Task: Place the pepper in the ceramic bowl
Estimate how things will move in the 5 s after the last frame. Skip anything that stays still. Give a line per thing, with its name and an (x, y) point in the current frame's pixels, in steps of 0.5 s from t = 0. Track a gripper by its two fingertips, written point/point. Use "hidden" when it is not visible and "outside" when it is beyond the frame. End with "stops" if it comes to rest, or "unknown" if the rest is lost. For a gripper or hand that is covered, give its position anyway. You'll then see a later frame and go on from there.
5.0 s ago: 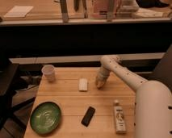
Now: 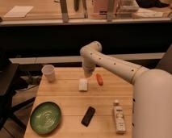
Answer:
robot gripper: (87, 77)/(88, 77) (87, 78)/(89, 78) (88, 78)/(90, 79) (88, 79)/(90, 79) (89, 80)/(91, 80) (89, 81)/(91, 81) (90, 81)/(92, 82) (91, 82)/(93, 82) (91, 83)/(93, 83) (92, 83)/(94, 84) (92, 84)/(94, 84)

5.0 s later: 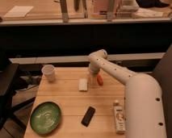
robot gripper: (92, 84)/(94, 84) (92, 84)/(94, 84) (91, 84)/(93, 84) (91, 84)/(93, 84) (90, 83)/(92, 84) (90, 83)/(92, 83) (89, 83)/(91, 83) (89, 83)/(91, 83) (88, 83)/(90, 83) stops

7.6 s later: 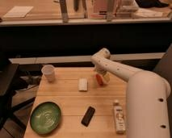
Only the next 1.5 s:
robot gripper: (95, 76)/(108, 82) (94, 77)/(106, 82) (94, 77)/(103, 82) (94, 78)/(101, 81)

